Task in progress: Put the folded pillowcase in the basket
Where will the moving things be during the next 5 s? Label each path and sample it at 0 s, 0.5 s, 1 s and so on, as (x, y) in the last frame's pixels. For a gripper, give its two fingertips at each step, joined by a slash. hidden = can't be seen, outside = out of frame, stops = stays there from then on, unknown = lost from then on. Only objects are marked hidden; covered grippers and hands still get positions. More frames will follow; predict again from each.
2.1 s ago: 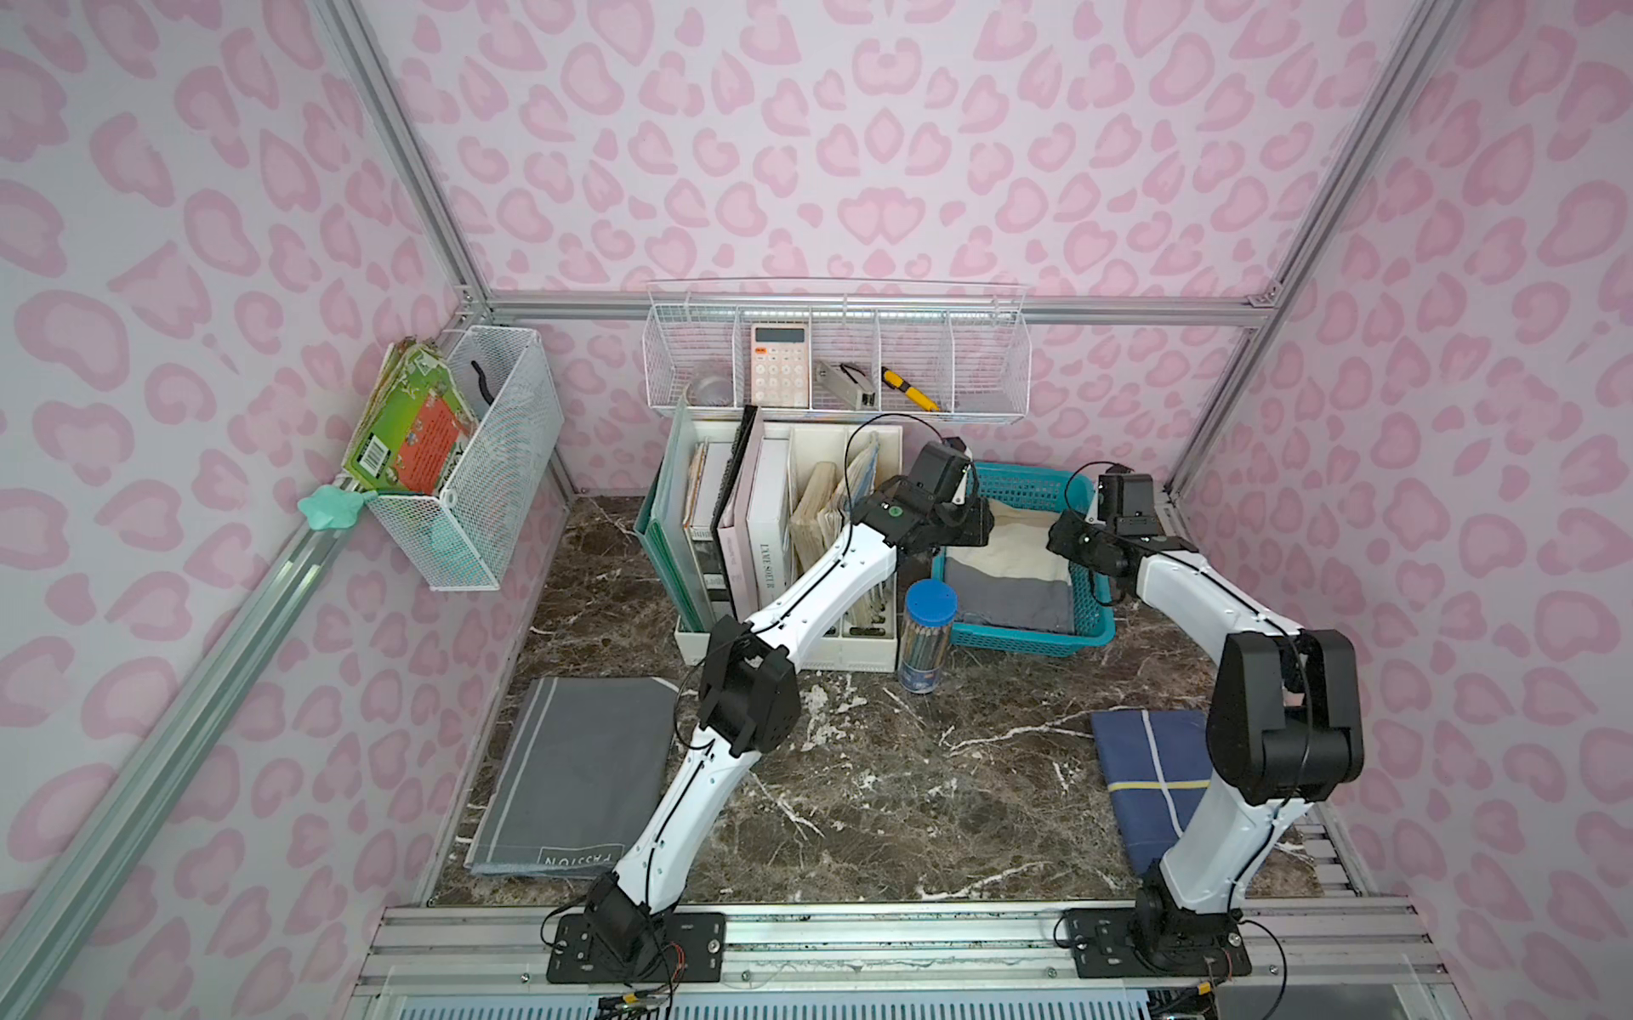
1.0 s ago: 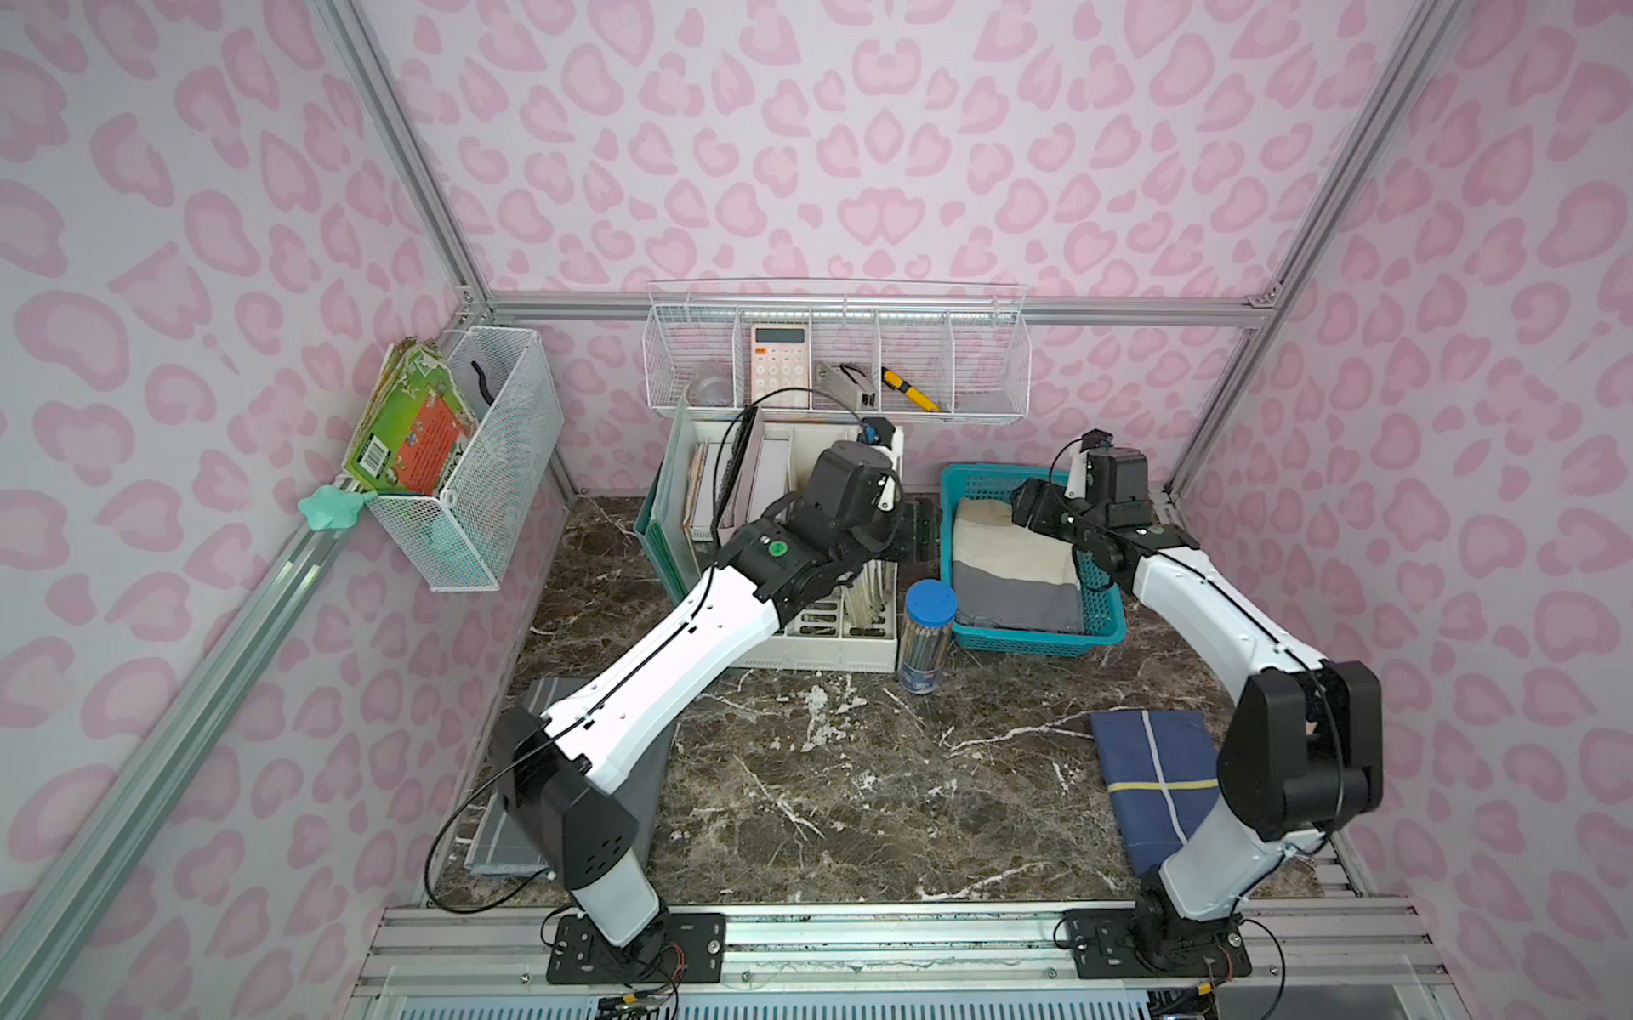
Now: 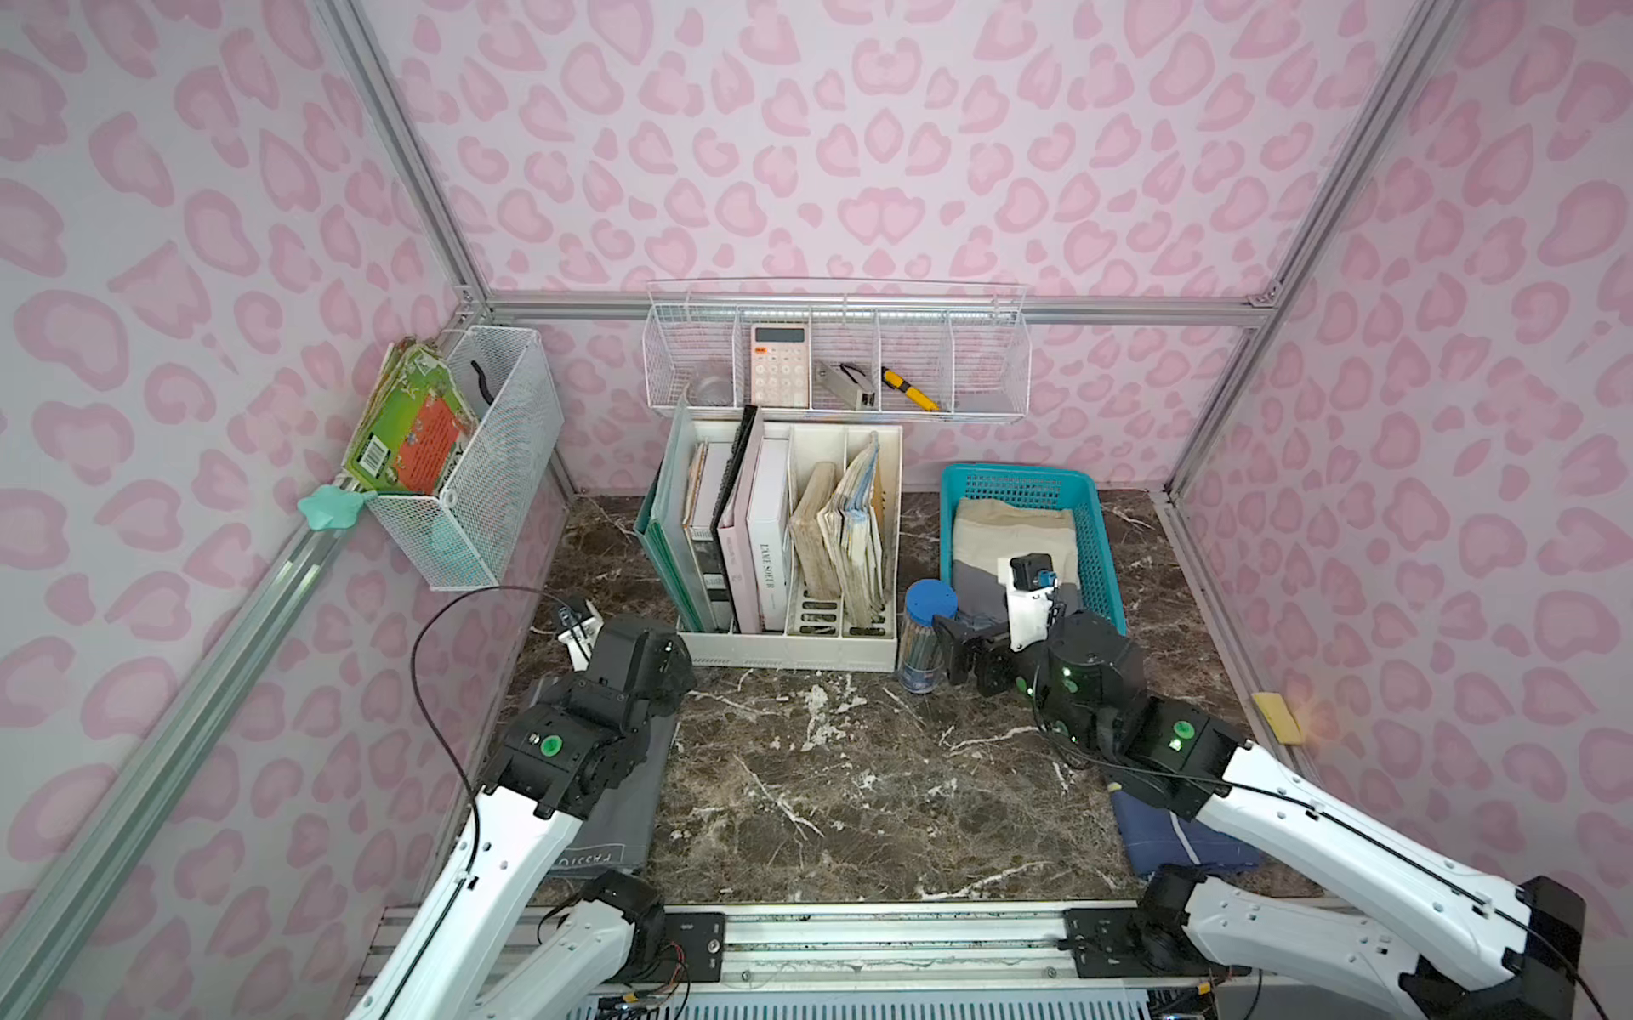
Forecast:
grey folded pillowcase: (579, 773) (579, 773) (579, 773) (600, 775) (620, 778) (632, 778) (633, 778) (651, 778) (676, 778) (676, 778) (725, 776)
robot's left gripper: (593, 692)/(665, 652) (556, 790)/(604, 723) (576, 817)/(609, 746) (623, 817)/(653, 749) (679, 805)/(721, 746) (624, 754)/(671, 695) (656, 752)/(702, 701) (749, 746)/(803, 709) (691, 741)/(748, 699) (690, 763)/(744, 721) (746, 764)/(809, 745)
robot's right gripper: (936, 618)/(1003, 598) (938, 620)/(1010, 599) (954, 624)/(1028, 606) (966, 625)/(1041, 607) (972, 627)/(1047, 611) (972, 631)/(1048, 615) (971, 635)/(1045, 618) (971, 643)/(1044, 625) (946, 671)/(1015, 649) (908, 716)/(971, 686) (900, 752)/(961, 723)

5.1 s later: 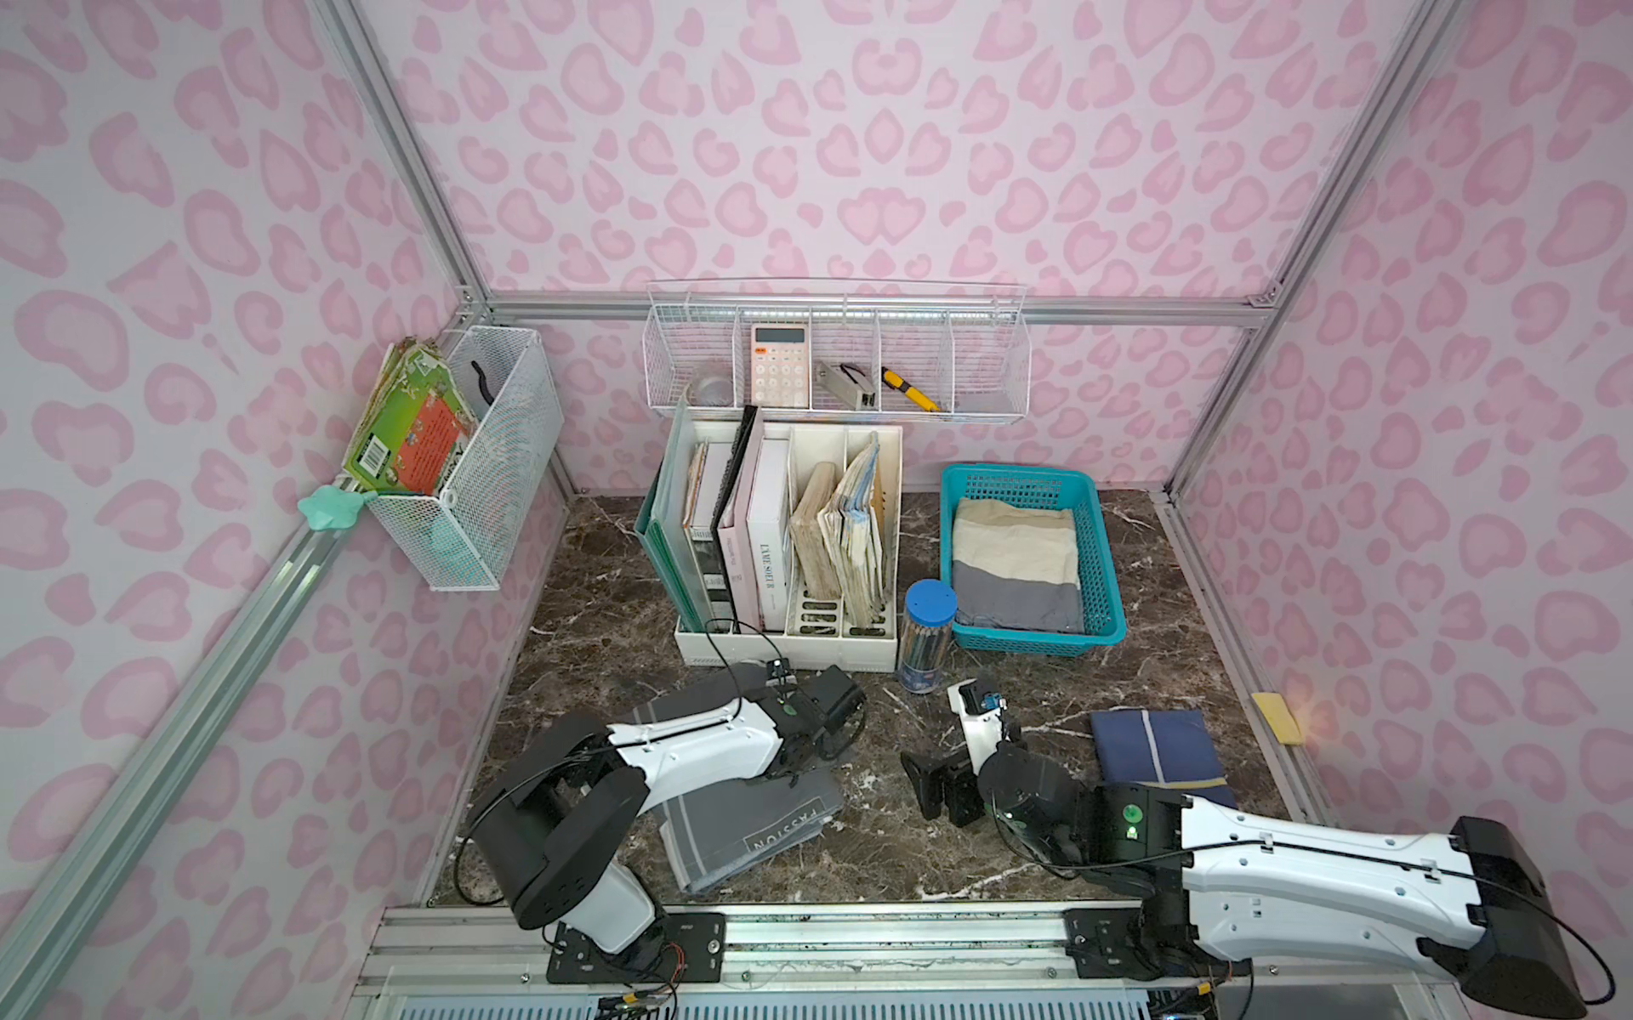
grey folded pillowcase: (737, 775) (788, 783) (788, 783) (788, 783) (790, 783) (792, 787) (792, 787) (785, 753) (795, 678) (876, 588) (986, 527)
robot's left gripper: (767, 763)/(830, 749) (788, 752)/(854, 732) (622, 815)/(681, 760) (647, 833)/(701, 785) (674, 828)/(716, 792) (699, 817)/(723, 797) (724, 800)/(729, 797) (716, 760)/(720, 757) (729, 703)/(732, 701) (824, 599)/(828, 599) (939, 522)/(943, 522)
robot's right gripper: (903, 757)/(962, 730) (905, 759)/(964, 734) (833, 756)/(891, 723) (810, 750)/(865, 721) (818, 755)/(868, 730) (800, 759)/(832, 740) (805, 758)/(809, 755) (798, 728)/(802, 724) (825, 664)/(830, 660) (909, 569)/(915, 566) (1030, 503)/(1036, 502)

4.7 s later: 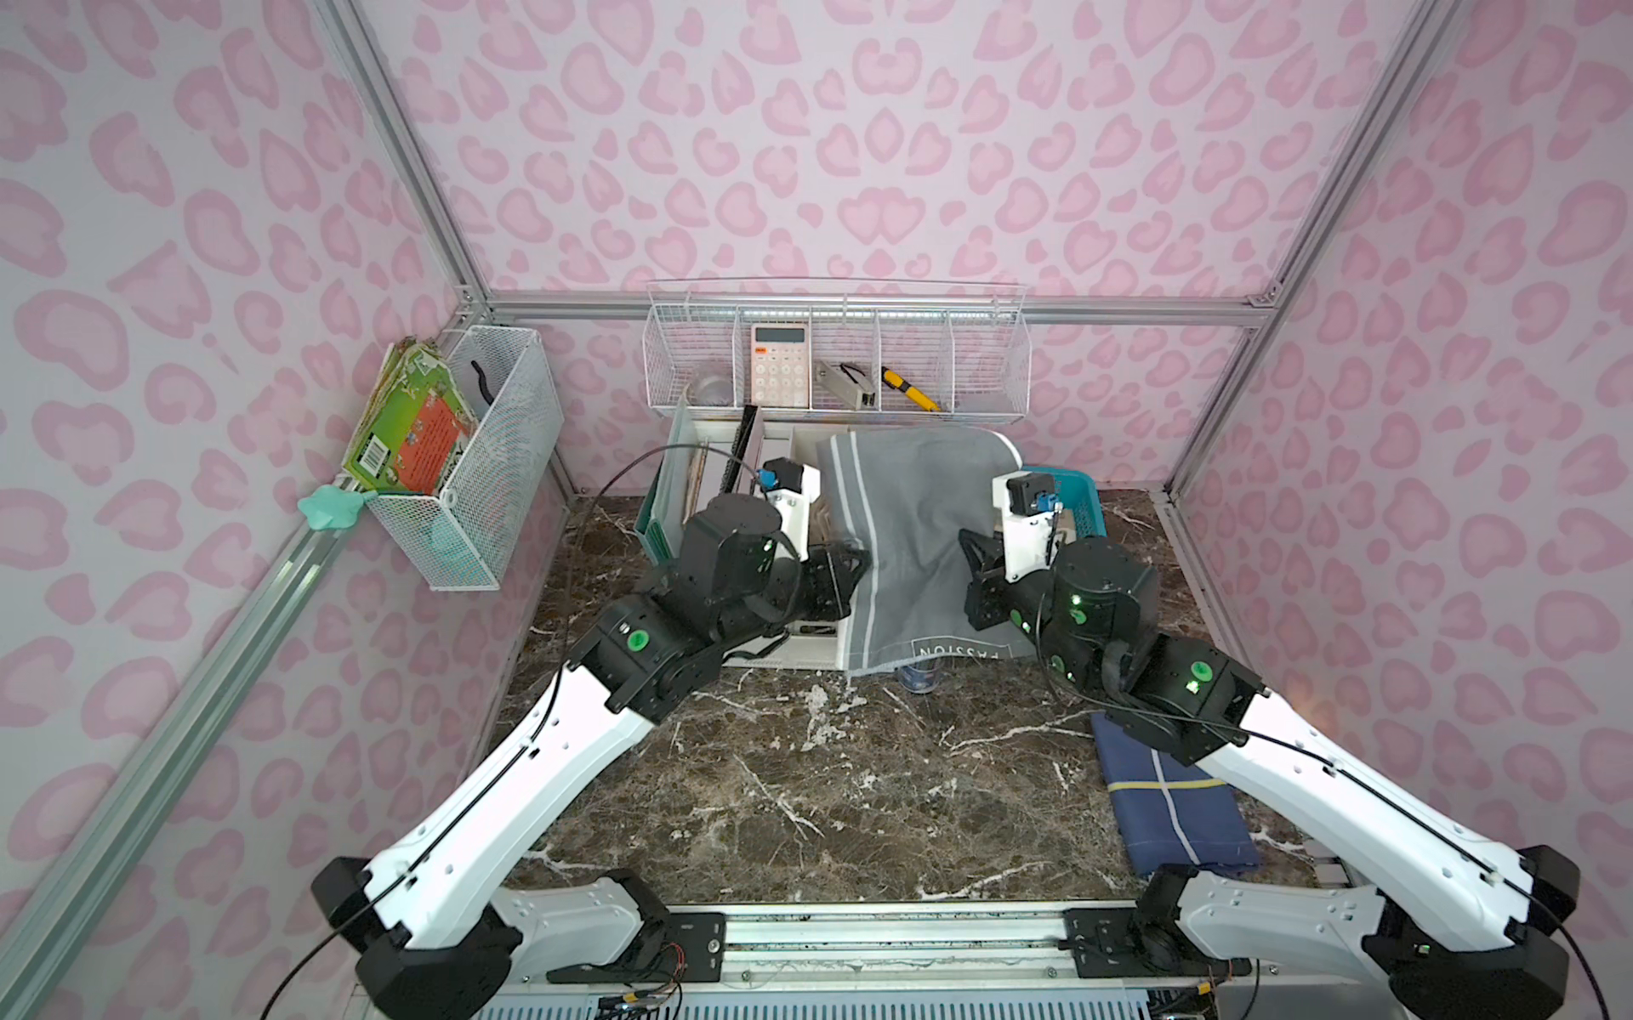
grey folded pillowcase: (926, 548) (1026, 513) (1035, 528) (1044, 543) (1038, 548) stops
robot's left gripper: (866, 559)/(870, 559) (966, 508)/(970, 507) (1007, 513)/(1011, 513) (1004, 532)/(1008, 532) (988, 535)/(992, 535) (981, 535)/(986, 535) (972, 522)/(1003, 519) (970, 499)/(1016, 502) (871, 547)/(934, 555) (787, 630)/(851, 629) (753, 714)/(819, 703)
robot's right gripper: (963, 533)/(968, 532) (1062, 498)/(1068, 497) (1099, 506)/(1103, 506) (1081, 528)/(1085, 529) (1067, 534)/(1071, 535) (1056, 534)/(1060, 535) (1039, 512)/(1087, 525) (1048, 480)/(1114, 490) (1059, 525)/(1128, 528) (1069, 594)/(1138, 610) (1064, 703)/(1126, 737)

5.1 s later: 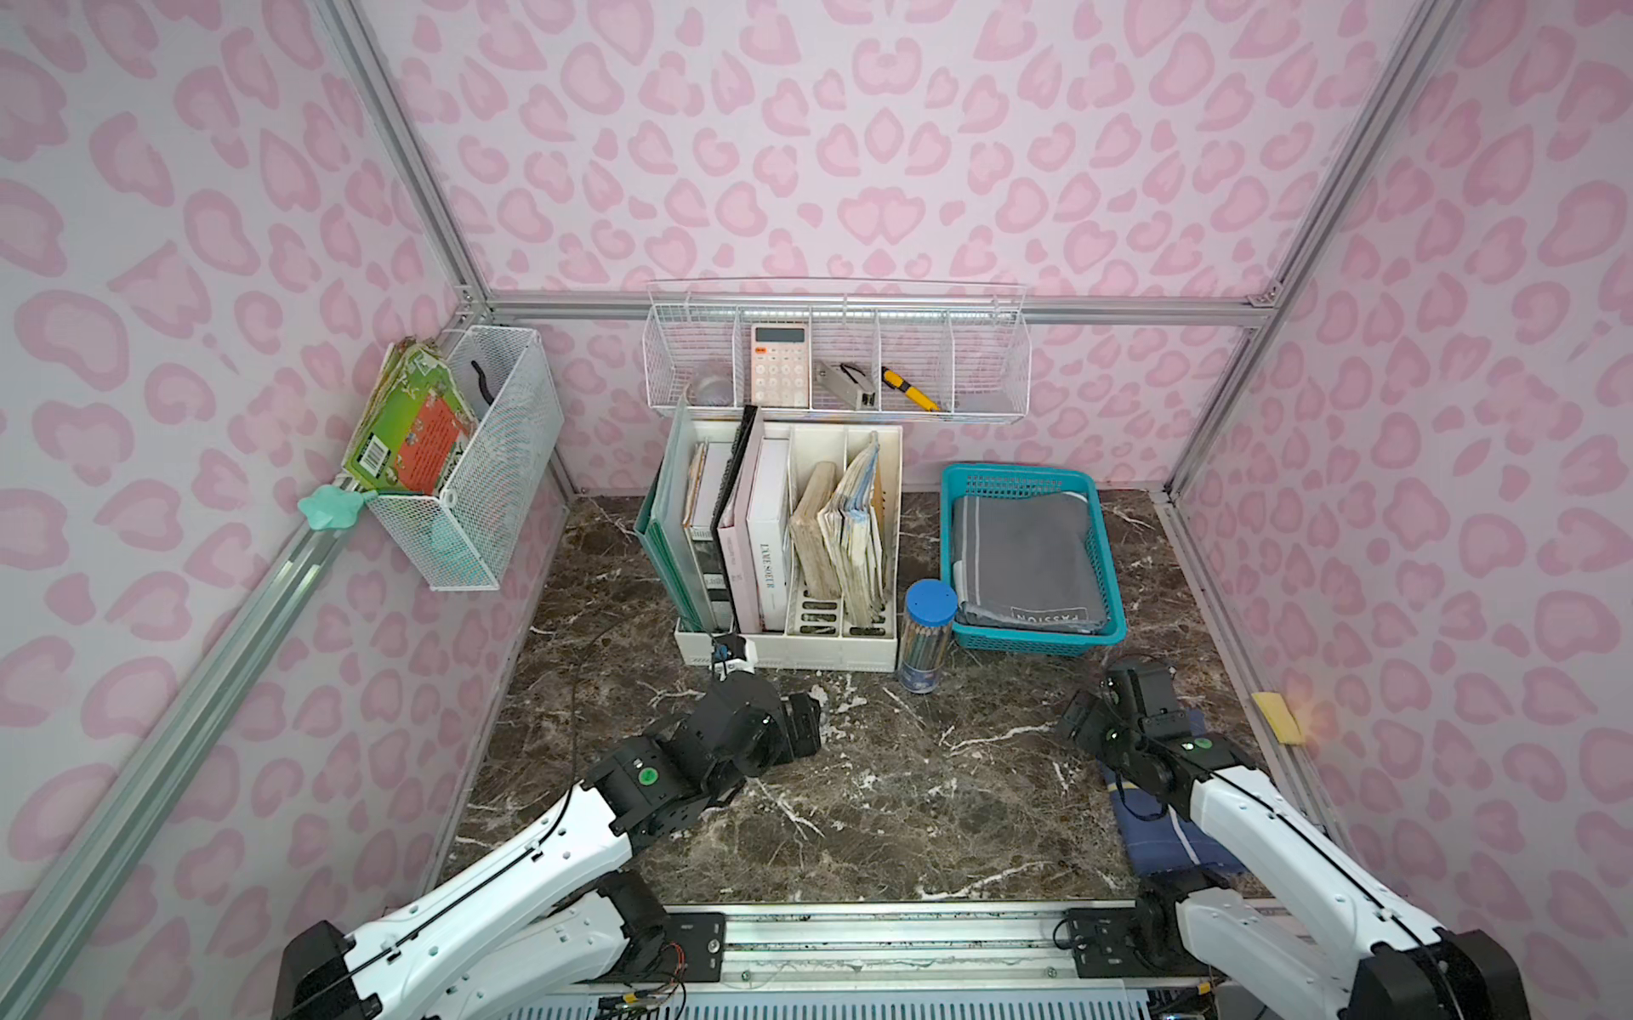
navy striped folded pillowcase: (1171, 790) (1113, 775) (1090, 774) (1060, 776) (1016, 785) (1021, 785) (1016, 790) (1051, 734) (1061, 636) (1044, 566) (1033, 548)
robot's left gripper: (753, 719)/(818, 707) (780, 746)/(841, 732) (844, 770)/(904, 764) (870, 777)/(928, 772) (901, 778)/(950, 774) (930, 773)/(971, 769) (966, 773)/(971, 773) (1019, 705)/(1024, 705) (1032, 598)/(1036, 598) (1010, 528)/(1013, 528) (1008, 523)/(1010, 523)
robot's right gripper: (1065, 714)/(1124, 751) (1009, 726)/(1060, 759) (1031, 705)/(1084, 740) (1011, 748)/(1058, 779) (1024, 724)/(1071, 753) (1025, 750)/(1064, 767) (1030, 764)/(1034, 766) (1060, 703)/(1063, 705) (1083, 614)/(1086, 615) (1060, 548)/(1062, 549) (1045, 540)/(1048, 541)

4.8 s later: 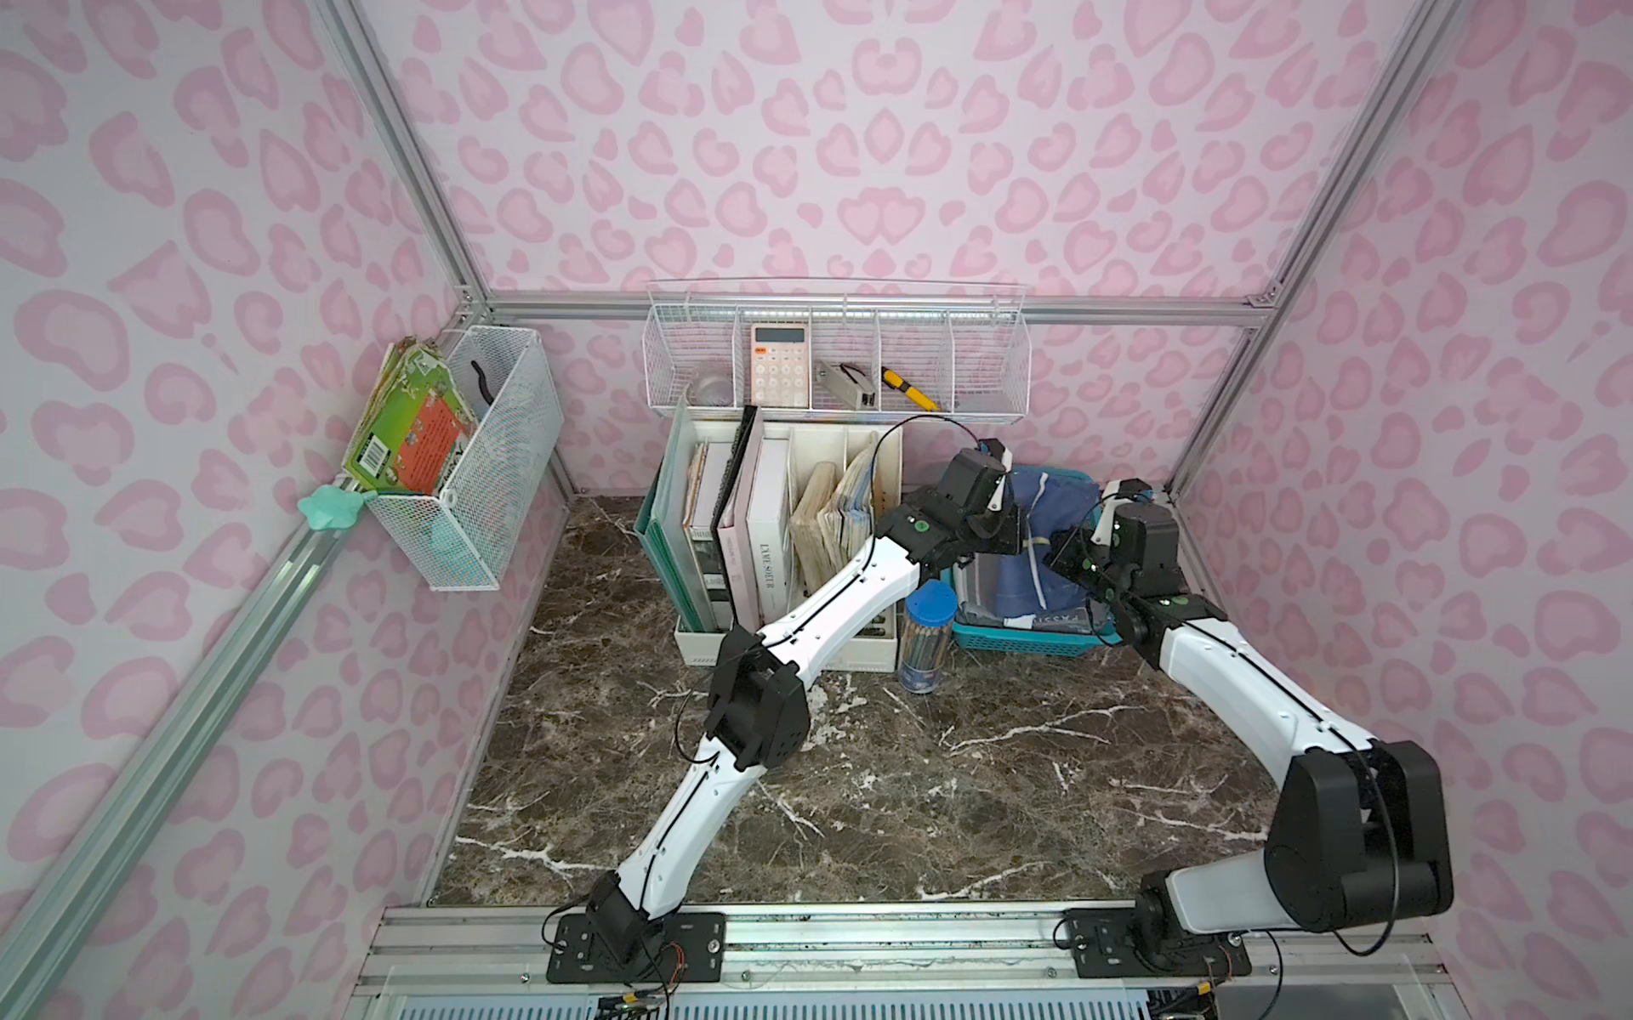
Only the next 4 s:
robot's left gripper: (1016, 522)/(1020, 522) (996, 517)/(1012, 518) (994, 483)/(1032, 485) (929, 495)/(1001, 513) (728, 589)/(805, 595) (595, 635)/(672, 615) (567, 699)/(634, 667) (586, 673)/(650, 649) (614, 637)/(673, 624)
robot's right gripper: (1051, 535)/(1053, 536) (1043, 548)/(1047, 551) (1041, 520)/(1082, 543) (1064, 515)/(1122, 536) (1049, 576)/(1116, 575) (1050, 610)/(1122, 602) (1070, 627)/(1143, 627) (1069, 646)/(1139, 645) (1085, 623)/(1155, 625)

